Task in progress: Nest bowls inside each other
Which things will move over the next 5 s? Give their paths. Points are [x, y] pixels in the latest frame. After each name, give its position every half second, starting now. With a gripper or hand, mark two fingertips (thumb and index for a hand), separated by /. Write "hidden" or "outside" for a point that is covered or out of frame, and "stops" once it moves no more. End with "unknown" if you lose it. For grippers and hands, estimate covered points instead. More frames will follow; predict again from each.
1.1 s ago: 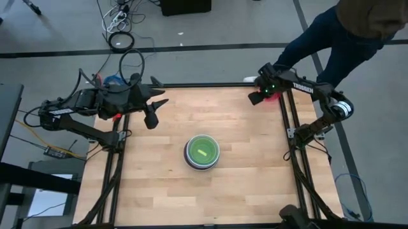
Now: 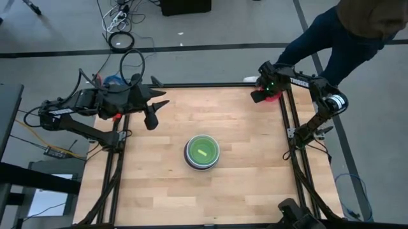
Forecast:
red bowl: [270, 91] [262, 97] [246, 107] [222, 126] [205, 149] [203, 157] stops
human hand: outside outside outside [351, 17]/[346, 26] [361, 14]/[354, 19] stops
robot's left gripper: [166, 93]/[169, 101] [166, 93]/[169, 101] [166, 93]/[169, 101] [163, 89]/[167, 96] [157, 87]/[161, 94] [153, 85]/[157, 92] [153, 86]/[157, 93] [153, 86]/[157, 93] [152, 86]/[156, 93] [139, 84]/[142, 91] [129, 100]/[130, 107]
robot's right gripper: [259, 100]/[265, 98] [259, 102]/[260, 102] [241, 110]/[241, 110] [220, 140]/[220, 140] [206, 163]/[206, 163] [202, 169]/[202, 168] [199, 176]/[199, 166] [201, 167]/[201, 164] [201, 170]/[202, 167] [200, 136]/[201, 133] [247, 114]/[248, 110]

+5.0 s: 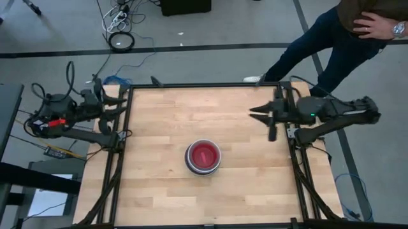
robot's left gripper: [129, 100]/[130, 107] [133, 110]/[134, 117] [135, 112]/[136, 119] [140, 121]/[139, 128] [157, 130]/[156, 136] [161, 134]/[161, 140] [163, 138]/[162, 145] [162, 132]/[163, 139] stops
robot's right gripper: [247, 114]/[248, 110] [254, 118]/[255, 115] [250, 124]/[251, 121] [248, 128]/[249, 125] [248, 128]/[248, 125] [248, 128]/[248, 125] stops

